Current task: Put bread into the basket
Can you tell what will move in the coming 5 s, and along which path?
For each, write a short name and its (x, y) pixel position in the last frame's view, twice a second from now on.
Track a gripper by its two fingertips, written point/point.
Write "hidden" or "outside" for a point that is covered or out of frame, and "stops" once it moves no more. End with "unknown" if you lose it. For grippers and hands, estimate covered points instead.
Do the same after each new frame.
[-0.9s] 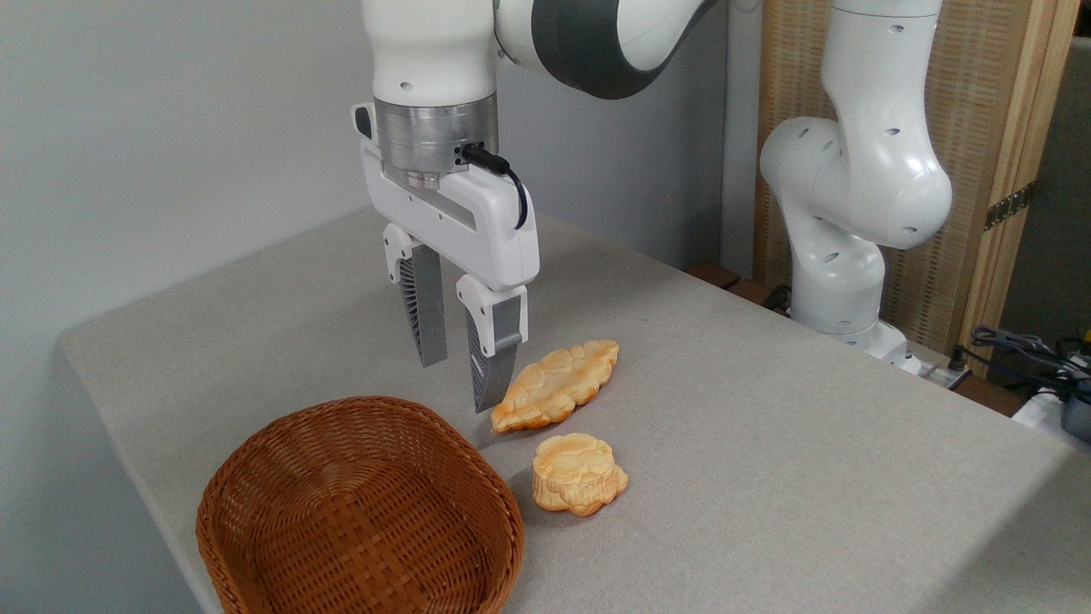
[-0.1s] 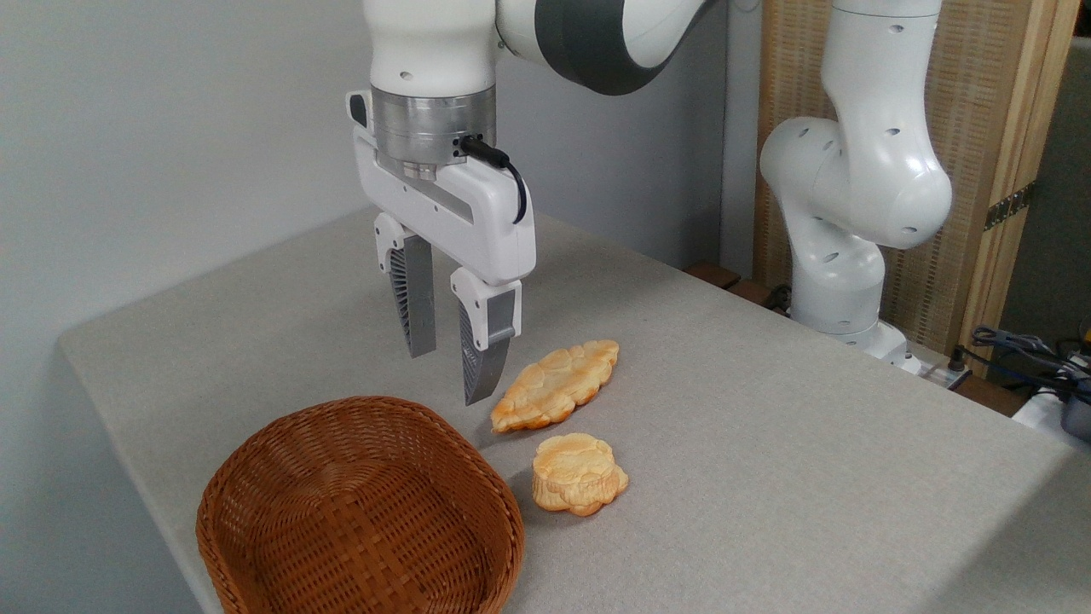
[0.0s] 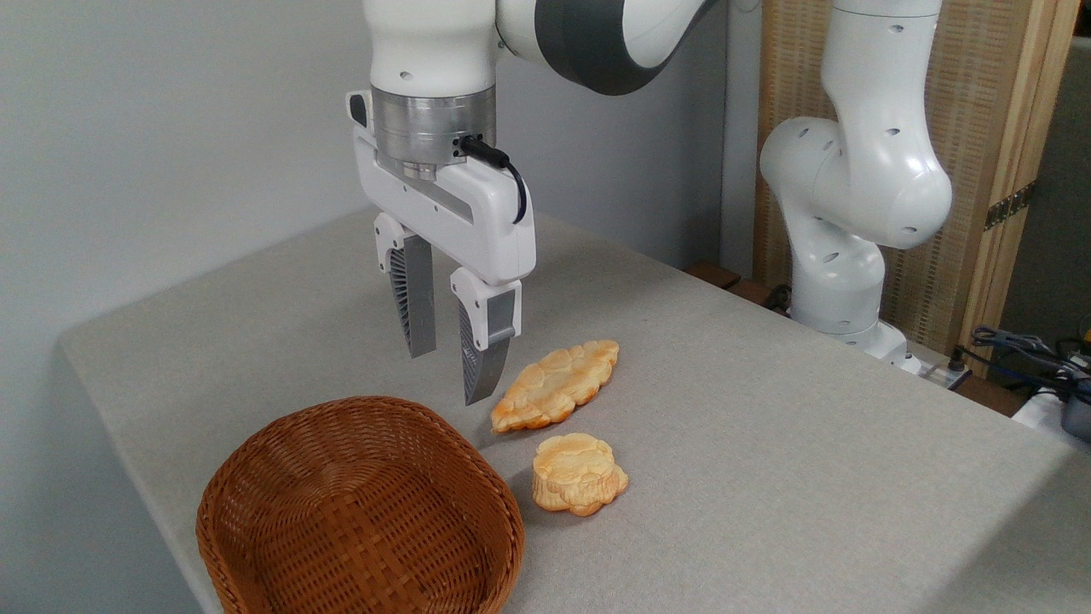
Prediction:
round bread pastry: (578, 474) (578, 474) (578, 474) (578, 474) (578, 474) (578, 474) (578, 474) (578, 476) (577, 459) (492, 443) (416, 470)
robot gripper: (421, 353)/(477, 401) (421, 353)/(477, 401) (425, 363)/(479, 411) (479, 393)/(531, 442) (534, 423)/(583, 472) (550, 442)/(597, 488) (548, 449)/(593, 495) (551, 454)/(586, 491) (551, 436)/(583, 468) (471, 417)/(502, 450) (396, 442)/(430, 480)

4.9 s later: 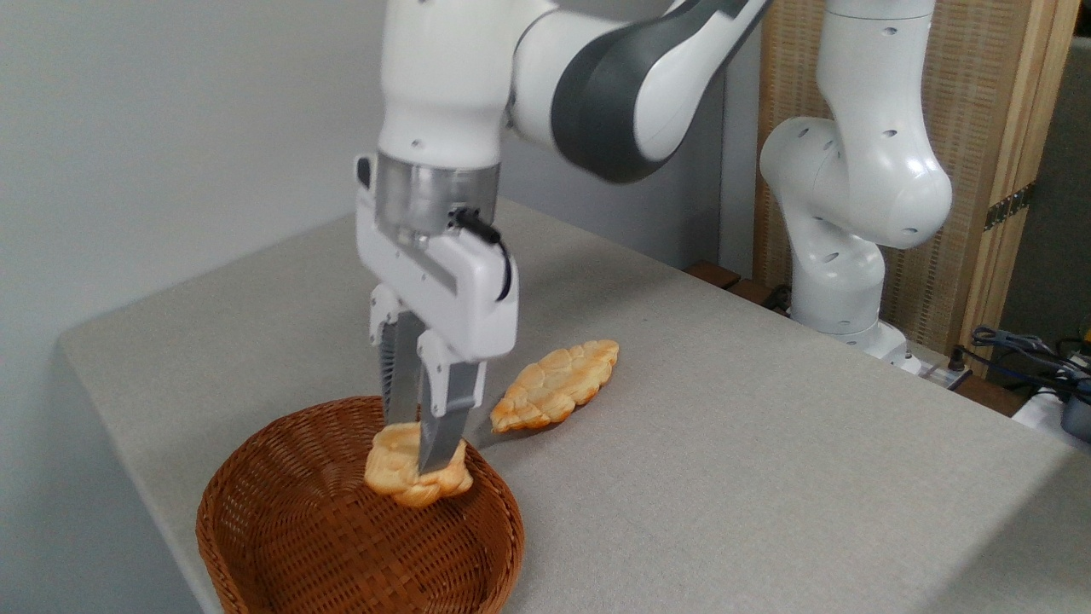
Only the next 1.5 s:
round bread pastry: (418, 464) (407, 495) (406, 508) (404, 518)
robot gripper: (399, 437)/(431, 472) (387, 464)/(423, 508) (389, 427)/(437, 475) (390, 397)/(448, 449)

